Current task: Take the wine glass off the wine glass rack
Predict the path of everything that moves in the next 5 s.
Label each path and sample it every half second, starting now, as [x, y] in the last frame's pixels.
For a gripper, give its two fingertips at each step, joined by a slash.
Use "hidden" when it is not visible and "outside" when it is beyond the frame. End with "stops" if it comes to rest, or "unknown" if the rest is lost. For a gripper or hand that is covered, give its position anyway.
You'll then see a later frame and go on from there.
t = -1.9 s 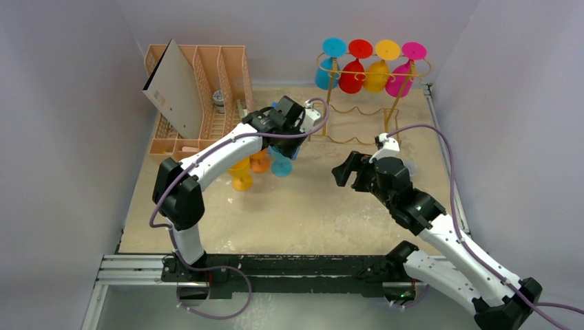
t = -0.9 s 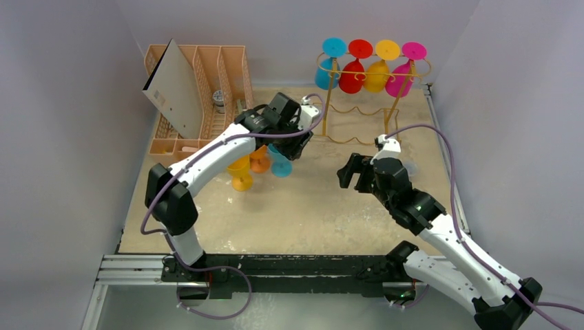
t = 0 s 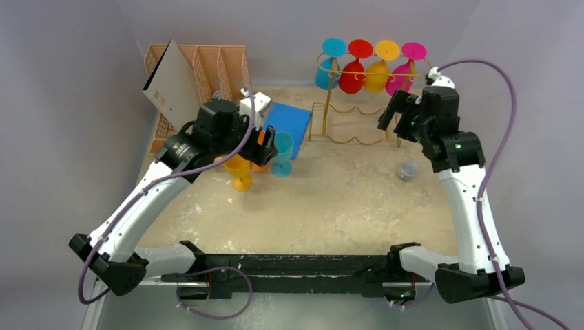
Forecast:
robot's left gripper: [259, 138]/[277, 151] [233, 137]/[256, 149] [233, 141]/[256, 153] [234, 146]/[256, 158] stops
robot's right gripper: [382, 118]/[411, 128] [403, 69]/[430, 80] [413, 57]/[429, 68] [414, 53]/[430, 64] [414, 50]/[431, 61] [418, 45]/[433, 55] [418, 46]/[431, 55] [420, 48]/[428, 53] [421, 47]/[425, 52] [425, 50]/[425, 51] [424, 46]/[424, 47]

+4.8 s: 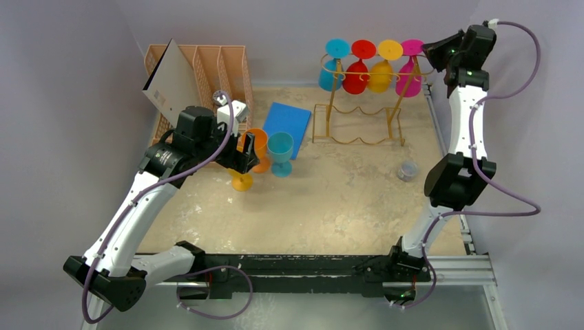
pink wine glass: [410, 72] [409, 71] [409, 70] [409, 69] [411, 66] [414, 65] [422, 67] [436, 81] [444, 91] [443, 104] [420, 122]
robot's right gripper: [425, 47]/[425, 47] [426, 46]/[426, 46] [427, 45]/[427, 46] [427, 44]/[427, 45] [428, 41]/[428, 42] [432, 40]/[432, 40] [439, 42]/[439, 42] [449, 57]/[449, 57] [463, 66]/[463, 66] [457, 78]/[457, 78] [434, 99]/[434, 100]

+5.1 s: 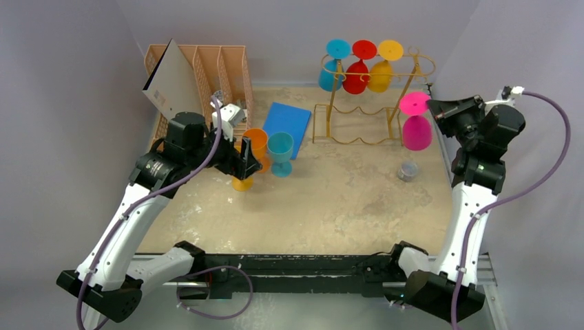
pink wine glass: [416, 125] [365, 167] [332, 186] [321, 177] [314, 170] stops
robot's left gripper: [241, 154]/[261, 165] [261, 160]/[276, 168] [294, 172]/[303, 180] [305, 165]/[310, 169] [311, 163]/[312, 163] [312, 164]/[312, 164] [313, 164]/[313, 164] [314, 161]/[314, 162] [313, 158]/[313, 158] [311, 159]/[313, 161] [297, 159]/[306, 167]
robot's right gripper: [429, 101]/[429, 101] [375, 143]/[375, 143] [333, 163]/[333, 163] [319, 160]/[319, 160] [317, 156]/[317, 156] [319, 163]/[322, 161] [321, 176]/[324, 175] [317, 170]/[317, 170] [313, 168]/[313, 168] [314, 170]/[314, 170] [319, 185]/[319, 185]

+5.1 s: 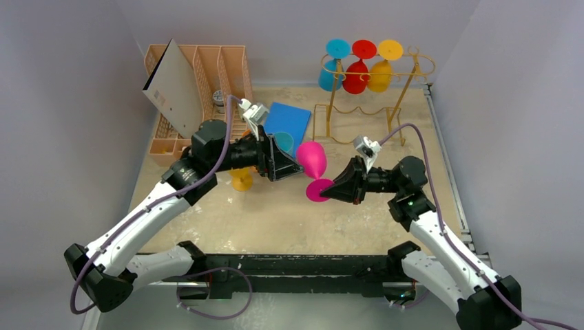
pink wine glass: [314, 169] [303, 175] [295, 177] [292, 177] [288, 179] [285, 182] [283, 183] [282, 184] [280, 184] [279, 184] [276, 182]
robot's left gripper: [293, 157]/[303, 166] [274, 149]/[285, 155] [271, 147]/[278, 155] [271, 151]/[273, 159] [274, 158]/[272, 163] [272, 164]/[270, 166] [269, 167]/[268, 169] [268, 168]/[265, 173] [262, 178]/[262, 179] stops
robot's right gripper: [319, 193]/[319, 192] [316, 205]/[316, 205] [310, 209]/[310, 208] [309, 210]/[309, 209] [307, 212]/[306, 212] [307, 215]/[306, 214] [306, 217]/[305, 215] [304, 215]/[304, 215] [304, 217]/[301, 211] [303, 217]/[296, 202] [308, 222]/[297, 198]

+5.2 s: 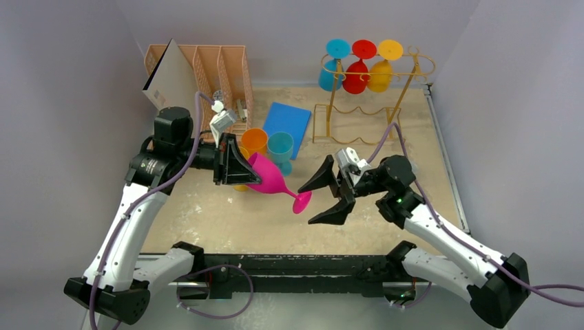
pink wine glass: [274, 181] [266, 183] [257, 192] [254, 187] [259, 179] [262, 177] stops
robot's left gripper: [262, 177]/[262, 178] [261, 180]/[262, 181] [260, 190]/[261, 191] [267, 183]/[268, 184] [272, 173]/[273, 174] [273, 171]/[274, 171] [272, 169]/[279, 172] [268, 156]/[286, 164] [239, 143]/[263, 150] [233, 148]/[257, 154] [230, 154]/[255, 160]
robot's right gripper: [308, 220]/[298, 192] [302, 194]/[307, 167] [308, 172]/[323, 151] [310, 170]/[326, 152] [326, 165]/[348, 149] [329, 163]/[353, 150] [328, 163]/[352, 150] [335, 162]/[362, 151] [337, 114]/[369, 102] [353, 71]/[382, 74] [384, 50]/[403, 60]

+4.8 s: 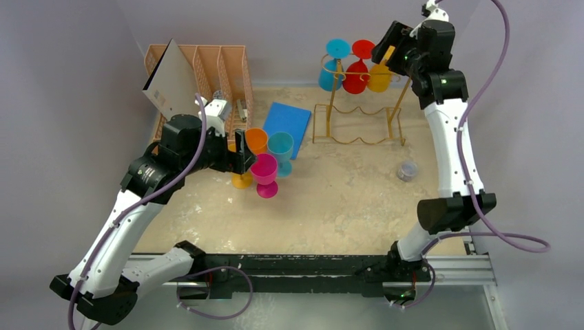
yellow wine glass: [383, 69] [383, 69] [383, 70] [382, 68] [385, 67] [395, 66] [392, 62] [390, 58] [398, 47] [412, 45] [422, 53]
robot's right gripper: [374, 50]/[398, 59] [403, 49]/[414, 59] [396, 51]/[402, 58] [395, 48]/[398, 52] [393, 53]/[395, 56] [396, 50]/[396, 50] [397, 44]/[397, 44] [396, 41]/[396, 42] [400, 30]/[400, 31] [410, 30]/[410, 30] [419, 41]/[419, 41]

